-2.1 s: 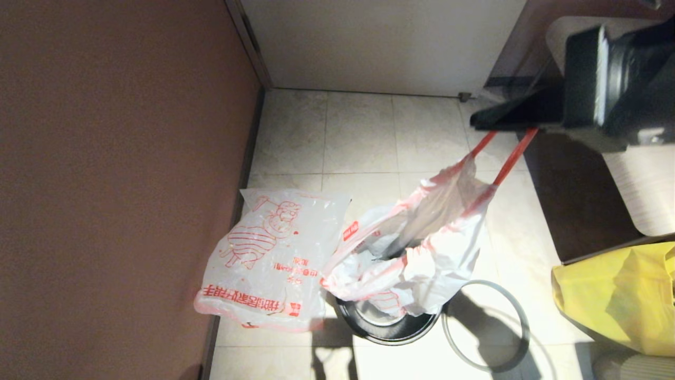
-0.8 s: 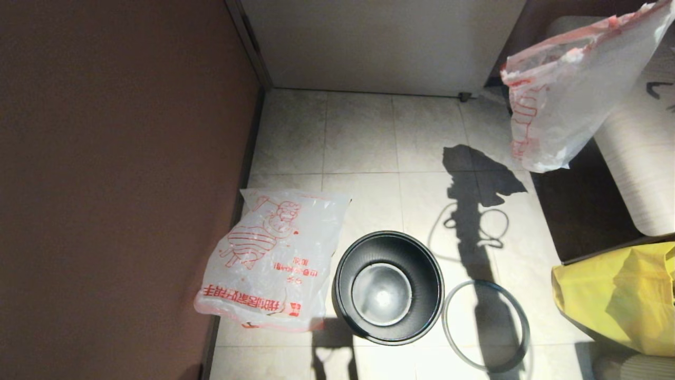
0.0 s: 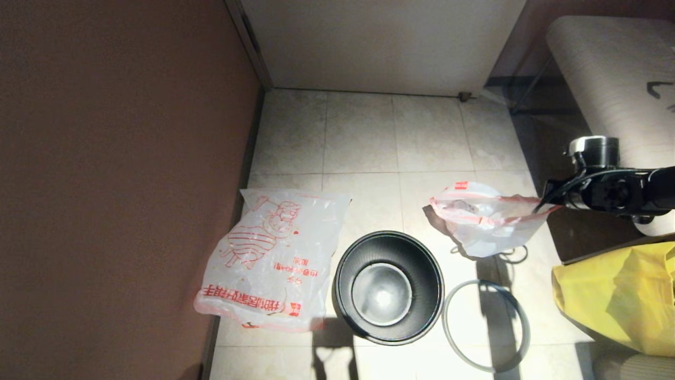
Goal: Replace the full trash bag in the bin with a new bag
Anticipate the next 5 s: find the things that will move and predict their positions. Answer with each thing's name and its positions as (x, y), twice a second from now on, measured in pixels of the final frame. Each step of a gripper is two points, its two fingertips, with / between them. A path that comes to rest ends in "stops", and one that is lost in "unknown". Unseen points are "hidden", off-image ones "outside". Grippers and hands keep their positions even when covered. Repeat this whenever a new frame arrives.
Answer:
filled white drawstring trash bag: (487, 218) (484, 219) (476, 219) (467, 220) (461, 223) stops
robot's right gripper: (564, 193)/(565, 193) (541, 211)/(556, 213) (535, 197)/(574, 200) (558, 195)/(587, 196) (617, 183)/(619, 183) outside outside outside outside outside outside

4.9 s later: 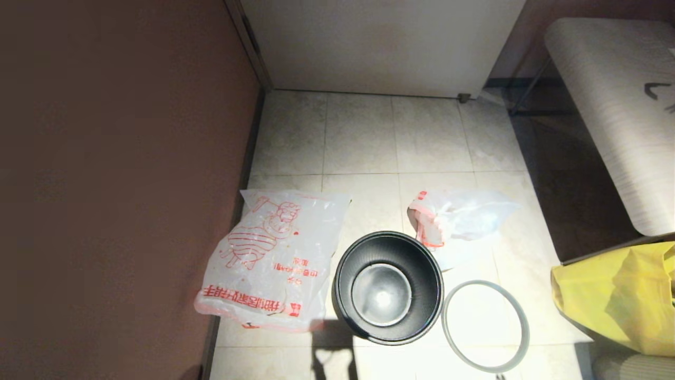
robot's left gripper: outside outside outside outside outside outside (123, 251)/(124, 252) (219, 275)/(220, 276) (268, 278)/(269, 279) (297, 263)/(298, 263) (297, 261)/(308, 264)

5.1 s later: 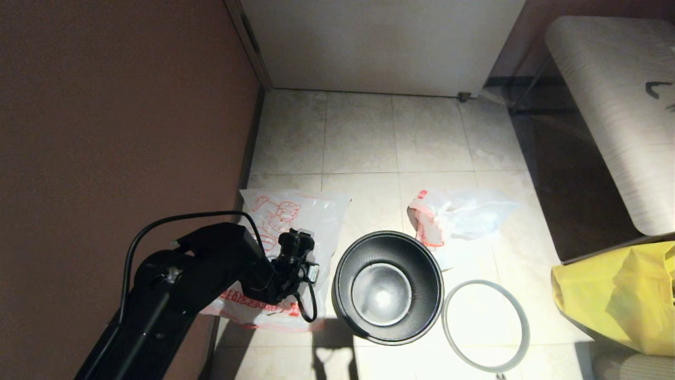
empty white bag with red print: (273, 261) (273, 261) (273, 261) (273, 261) (273, 260) (273, 259) (272, 262) (278, 290) (291, 306) (323, 295) (363, 314)
robot's left gripper: (294, 261)/(311, 265) (301, 264)/(327, 272) (308, 263)/(336, 274) (309, 244)/(336, 258) (305, 250)/(331, 265) (301, 257)/(311, 262) (295, 257)/(295, 257) (278, 285)/(279, 285) (258, 279)/(259, 280) (293, 322)/(294, 323) (318, 358)/(319, 359)

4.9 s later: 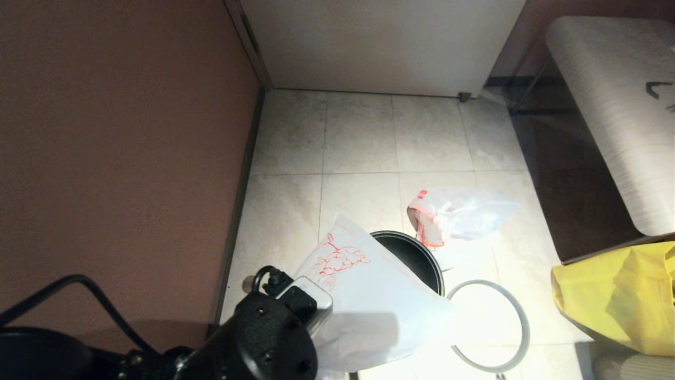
empty white bag with red print: (361, 315) (374, 310) (386, 306) (388, 303) (394, 301) (401, 294) (401, 296) (400, 295) (399, 295) (397, 296) (391, 299)
robot's left gripper: (311, 358)/(312, 359) (390, 338)/(391, 339) (417, 348)/(418, 349) (406, 301)/(421, 310) (415, 300)/(456, 326) (415, 293)/(465, 323) (442, 285)/(496, 314) (436, 280)/(498, 308) (378, 252)/(391, 255) (379, 244)/(380, 244) (383, 290)/(384, 290)

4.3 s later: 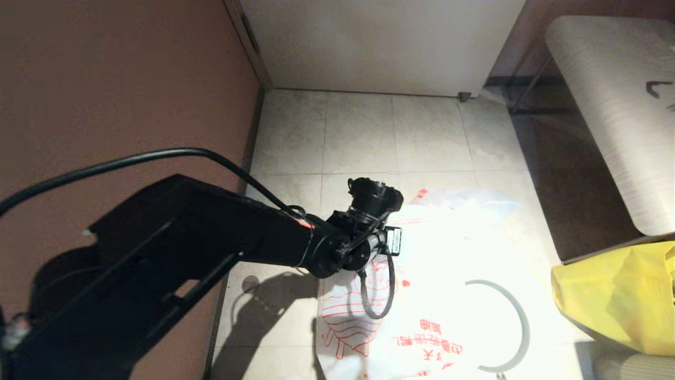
empty white bag with red print: (399, 294) (393, 298) (388, 302) (383, 306) stops
robot's left gripper: (379, 234)/(380, 234) (383, 279)/(383, 280) (387, 291)/(388, 292) (378, 291)/(378, 292) (370, 295)/(370, 295) (376, 294)/(377, 295) (377, 282)/(377, 283) (342, 246)/(342, 246) (317, 231)/(318, 231) (341, 262)/(342, 262) (357, 282)/(358, 283)

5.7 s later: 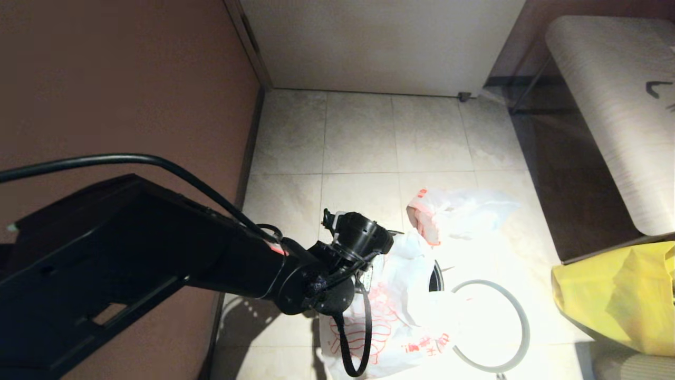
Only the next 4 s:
robot's left gripper: (333, 264)/(352, 268) (316, 259)/(352, 265) (317, 260)/(357, 264) (322, 260)/(358, 264) (339, 265)/(340, 265) (352, 270)/(353, 270) (382, 293)/(383, 293) (378, 290)/(379, 290) (366, 289)/(367, 289)

